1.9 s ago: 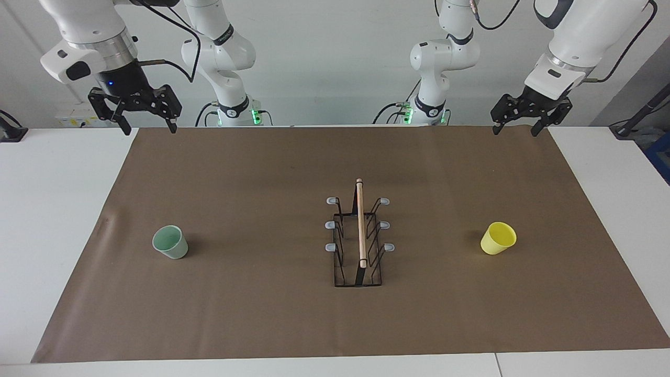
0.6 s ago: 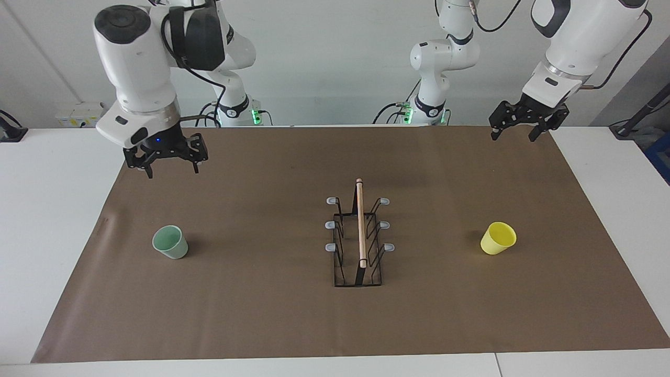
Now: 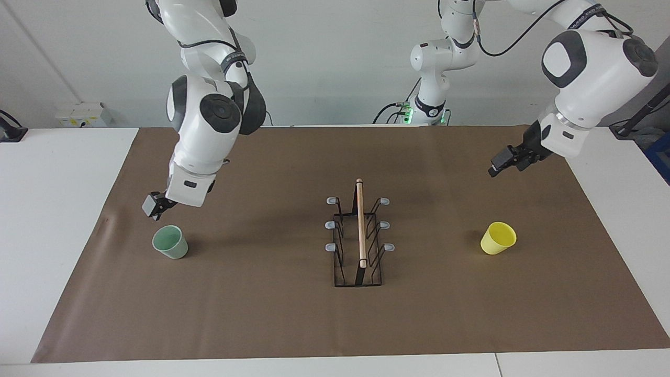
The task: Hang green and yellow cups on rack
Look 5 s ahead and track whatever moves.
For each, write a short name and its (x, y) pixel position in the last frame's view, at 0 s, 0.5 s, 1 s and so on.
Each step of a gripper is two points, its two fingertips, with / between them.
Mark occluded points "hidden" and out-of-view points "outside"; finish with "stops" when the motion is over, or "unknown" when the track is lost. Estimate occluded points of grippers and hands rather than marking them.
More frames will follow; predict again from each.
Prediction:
green cup: (171, 242) (171, 242) (171, 242) (171, 242) (171, 242) (171, 242) (171, 242) (171, 242) (167, 241) (163, 242) (156, 240)
robot's left gripper: (494, 174)/(519, 168) (523, 209)/(525, 190) (542, 233)/(523, 208) (543, 237)/(519, 213) (534, 237)/(508, 215) (524, 236)/(498, 217) (518, 239)/(492, 220) (513, 242)/(487, 223) (510, 245)/(484, 227) (509, 247)/(484, 229) (511, 250)/(484, 232)
robot's right gripper: (157, 217)/(191, 203) (158, 230)/(183, 208) (175, 247)/(189, 222) (202, 259)/(208, 233) (203, 260)/(208, 235) (194, 263)/(196, 238) (189, 260)/(189, 236) (177, 260)/(179, 235) (169, 260)/(171, 235) (165, 258)/(166, 240) (158, 256)/(162, 238)

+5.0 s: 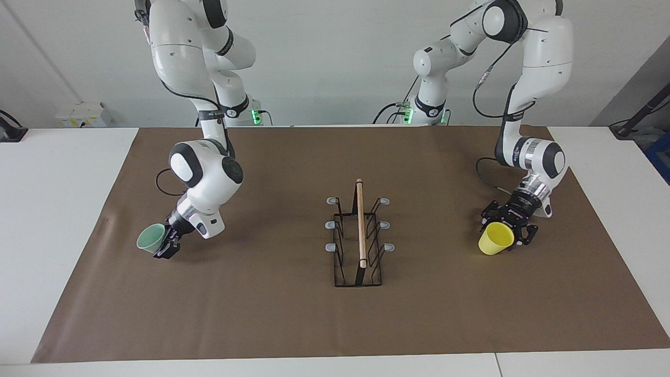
green cup: (155, 240) (171, 238) (187, 236) (235, 225) (268, 214) (290, 205) (326, 187) (334, 186) (337, 186) (335, 189) (337, 197)
yellow cup: (496, 238) (496, 238) (495, 238) (506, 239) (510, 234) (518, 227) (527, 219) (536, 206) (543, 200) stops
robot's left gripper: (511, 250)/(484, 232) (508, 252)/(482, 234) (503, 252)/(483, 239) (518, 255)/(495, 243) (517, 249)/(496, 237) (527, 242)/(512, 228) (534, 233)/(527, 218) (536, 219)/(536, 202) (544, 214)/(546, 196) stops
robot's right gripper: (157, 257)/(160, 239) (171, 253)/(179, 235) (191, 246)/(203, 230) (229, 238)/(246, 223) (262, 228)/(282, 212) (286, 221)/(306, 202) (327, 202)/(346, 185) (334, 200)/(352, 183) (335, 202)/(352, 185) (334, 205)/(352, 188) (333, 216)/(350, 200)

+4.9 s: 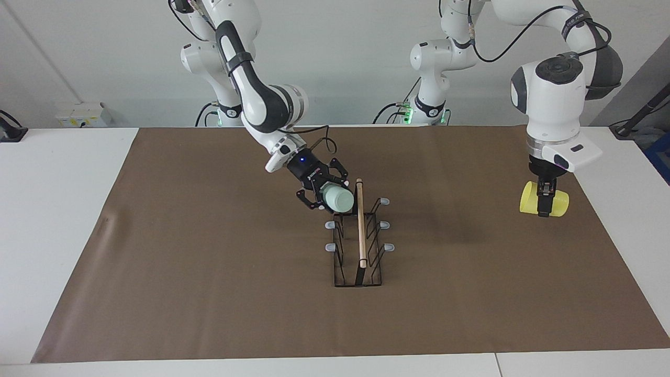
yellow cup: (543, 200) (544, 200) (527, 193) (508, 185) (483, 179) (458, 175) (448, 178) (438, 181) (417, 193) (405, 190) (401, 190)
robot's left gripper: (545, 214)/(547, 195) (546, 214)/(548, 195) (531, 210)/(536, 190) (508, 198)/(514, 177) (475, 188)/(481, 168) (461, 188)/(464, 169) (445, 192)/(447, 173) (441, 193)/(443, 174) (420, 206)/(423, 187) (408, 203)/(412, 184) (401, 201)/(406, 183)
robot's right gripper: (333, 216)/(350, 200) (334, 215)/(351, 199) (331, 215)/(351, 196) (312, 208)/(339, 189) (289, 208)/(319, 192) (287, 212)/(313, 196) (306, 208)/(320, 191) (272, 208)/(277, 185) (241, 194)/(249, 167) (225, 189)/(244, 163) (204, 177)/(236, 159)

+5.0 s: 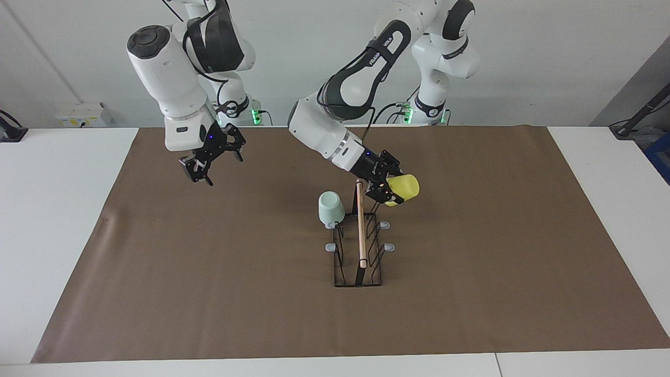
yellow cup: (401, 190) (400, 190) (397, 190) (391, 192) (383, 204) (379, 210) stops
robot's left gripper: (401, 201)/(406, 183) (403, 203)/(407, 185) (399, 203)/(403, 186) (393, 205)/(397, 187) (389, 207)/(395, 184) (396, 205)/(400, 181) (453, 201)/(452, 174) (503, 203)/(505, 175) (510, 196)/(528, 175) (507, 171)/(538, 164) (498, 146)/(532, 144)
robot's right gripper: (204, 176)/(235, 158) (163, 146)/(202, 136) (127, 144)/(166, 138) (132, 146)/(172, 140) (137, 146)/(176, 140) (144, 145)/(183, 138) (153, 141)/(192, 133) stops

